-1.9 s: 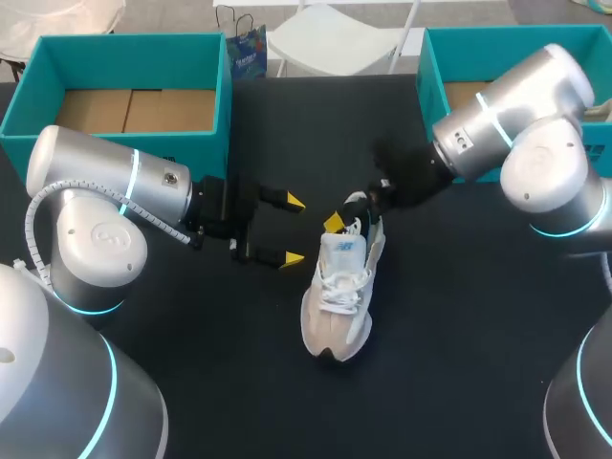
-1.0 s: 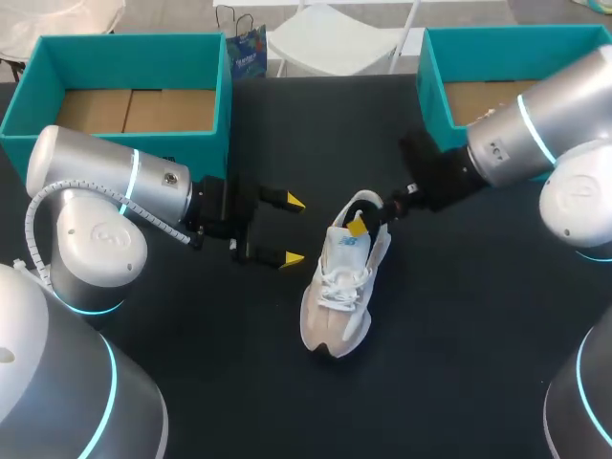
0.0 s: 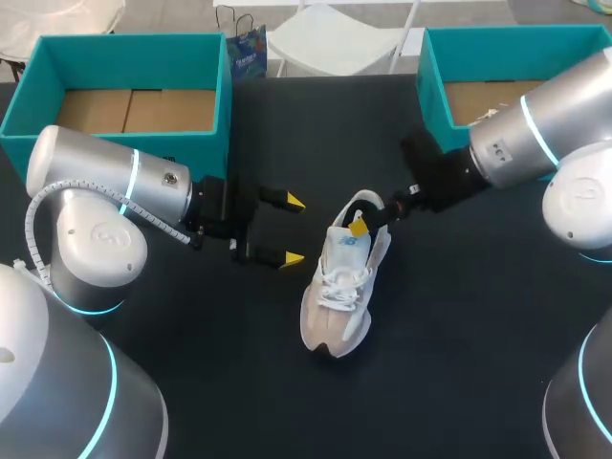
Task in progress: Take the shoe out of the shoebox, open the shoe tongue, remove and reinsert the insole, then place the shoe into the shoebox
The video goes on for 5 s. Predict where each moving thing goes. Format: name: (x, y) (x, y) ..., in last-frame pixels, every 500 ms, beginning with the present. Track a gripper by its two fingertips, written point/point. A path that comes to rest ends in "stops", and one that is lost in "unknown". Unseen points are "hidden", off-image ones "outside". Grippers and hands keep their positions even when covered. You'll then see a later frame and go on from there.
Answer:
robot's right gripper: (353, 236)/(376, 226) (352, 236)/(376, 226) (352, 236)/(376, 226) (352, 236)/(376, 226) (353, 236)/(376, 226) (353, 236)/(376, 226) (360, 217)/(387, 207) (361, 200)/(390, 197) (373, 199)/(374, 199) (368, 191)/(368, 191) (364, 204)/(364, 204)

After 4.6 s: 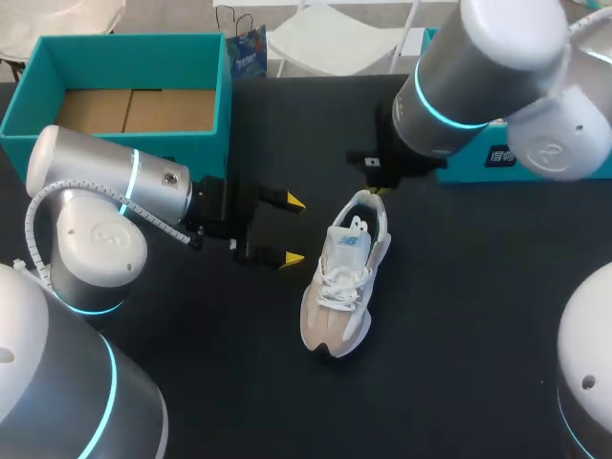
black insole: (348, 265) (348, 267) (347, 269) (347, 271) (346, 272) (346, 273) (346, 275) (344, 280) stops
robot's right gripper: (372, 193)/(372, 193) (361, 207)/(361, 207) (352, 225)/(352, 225) (351, 241)/(351, 241) (353, 244)/(353, 244) (363, 234)/(363, 234) (359, 236)/(359, 236) (341, 250)/(355, 253) (324, 250)/(373, 261) (325, 251)/(376, 261) (320, 243)/(372, 252)

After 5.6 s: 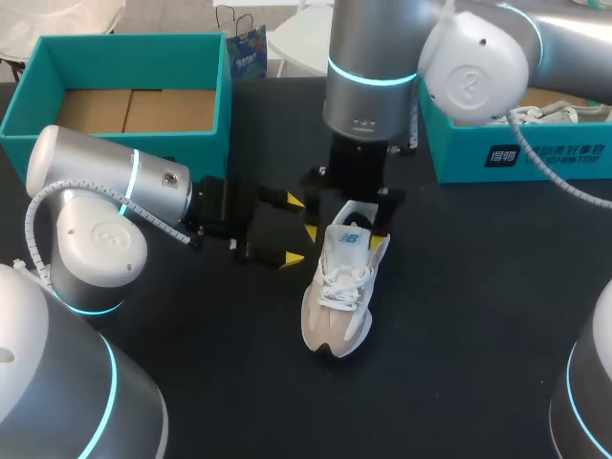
white and beige sneaker: (344, 277) (344, 277) (344, 277) (344, 277) (344, 277) (344, 277) (344, 277) (344, 277) (343, 273) (340, 266) (338, 258)
black insole: (344, 280) (344, 280) (344, 280) (344, 280) (344, 280) (344, 280) (344, 280) (344, 280) (343, 276) (340, 268) (338, 261)
robot's right gripper: (316, 242)/(368, 250) (329, 257)/(354, 262) (344, 249)/(366, 252) (339, 244)/(362, 247) (337, 235)/(370, 236) (335, 216)/(383, 200) (345, 217)/(386, 192) (360, 213)/(381, 175) (358, 221)/(376, 186) (367, 226)/(379, 203) (372, 214)/(374, 210)

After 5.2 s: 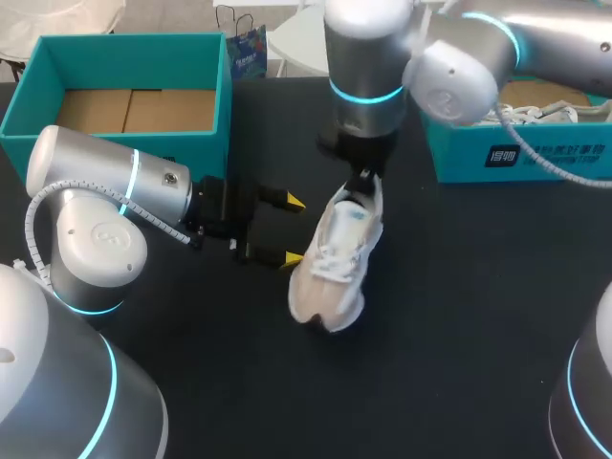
white and beige sneaker: (337, 255) (384, 216) (399, 191) (413, 167) (461, 122) (517, 72) (520, 63) (580, 42) (593, 23) (581, 21) (565, 18)
black insole: (337, 258) (384, 220) (399, 195) (413, 170) (460, 125) (516, 76) (518, 67) hidden hidden hidden hidden
robot's right gripper: (368, 200)/(371, 195) (388, 150)/(390, 144) (400, 103)/(401, 96) (403, 96)/(404, 89) (462, 40)/(462, 33) (507, 10)/(506, 5) (505, 7)/(506, 1) outside outside outside outside

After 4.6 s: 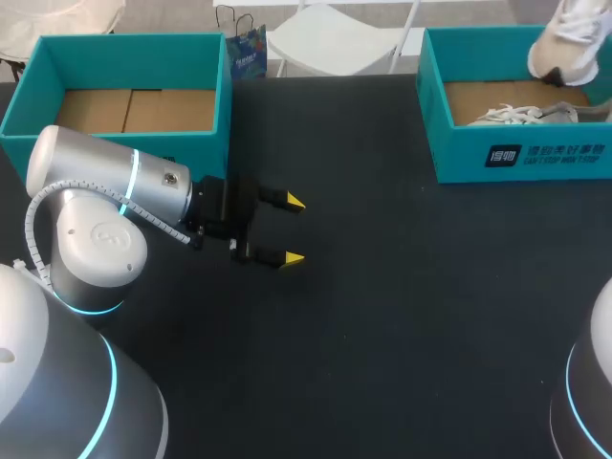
white and beige sneaker: (578, 21) (562, 18) (552, 3) (549, 0) (536, 16) (531, 43) (524, 62) (518, 75) (516, 82) stops
black insole: hidden hidden hidden hidden hidden (530, 53) (523, 71) (517, 84) (515, 89) stops
robot's right gripper: outside outside outside outside outside (604, 39)/(610, 38) (595, 62)/(601, 61) (586, 72)/(592, 71) (579, 84)/(585, 83) (573, 86)/(593, 83) (568, 69)/(597, 65)

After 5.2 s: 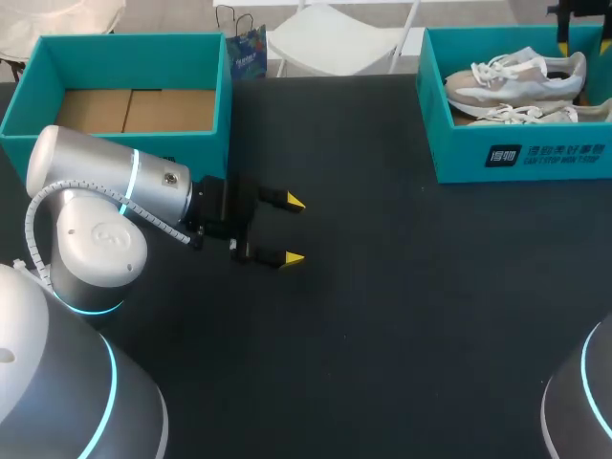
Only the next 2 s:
robot's left gripper: (301, 216)/(301, 260) (301, 216)/(301, 260) (298, 208)/(301, 252) (264, 152)/(287, 184) (233, 145)/(269, 162)
robot's right gripper: (568, 59)/(597, 57) (559, 41)/(595, 44) (558, 49)/(607, 53) (545, 78)/(595, 79) (533, 106)/(583, 104)

